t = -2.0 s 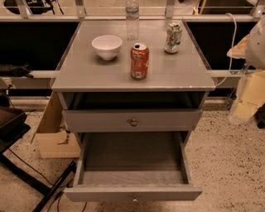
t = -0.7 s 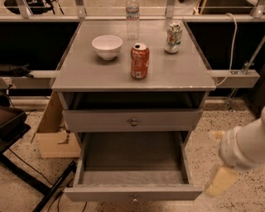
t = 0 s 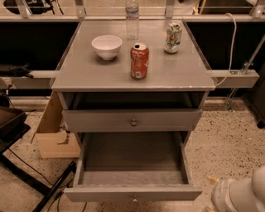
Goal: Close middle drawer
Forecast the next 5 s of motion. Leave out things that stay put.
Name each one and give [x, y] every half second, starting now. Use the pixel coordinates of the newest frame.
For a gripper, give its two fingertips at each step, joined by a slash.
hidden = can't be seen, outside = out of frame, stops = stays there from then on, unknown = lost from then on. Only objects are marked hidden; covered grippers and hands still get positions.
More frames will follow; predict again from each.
grey middle drawer: [133, 165] [133, 165] [133, 165] [133, 165] [133, 165] [133, 165] [133, 165] [133, 164] [134, 162] [134, 158] [133, 154]
robot gripper: [208, 178]/[200, 210] [205, 180]/[198, 210] [193, 196]/[189, 210] [181, 210]/[180, 210] [174, 210]/[174, 210] [167, 210]/[167, 210] [159, 207]/[159, 210] [159, 207]/[159, 210] [159, 204]/[159, 207] [159, 200]/[159, 202] [158, 196]/[158, 198]

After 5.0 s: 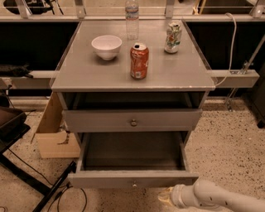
grey middle drawer: [133, 154] [133, 151] [133, 147] [133, 144] [133, 138] [133, 135] [133, 130] stops
robot gripper: [158, 196]/[158, 198] [158, 190]/[158, 192] [156, 184]/[156, 187] [155, 178]/[155, 180] [154, 171]/[154, 174] [157, 160]/[157, 162] [161, 150]/[161, 152] [161, 150]/[160, 153] [161, 149]/[159, 156] [161, 150]/[159, 158] [161, 153]/[160, 158]

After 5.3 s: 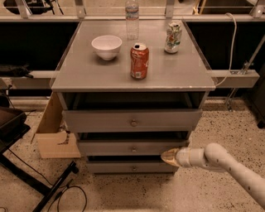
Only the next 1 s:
robot gripper: [161, 155]/[161, 157] [170, 161]/[170, 164] [178, 166]/[179, 170]

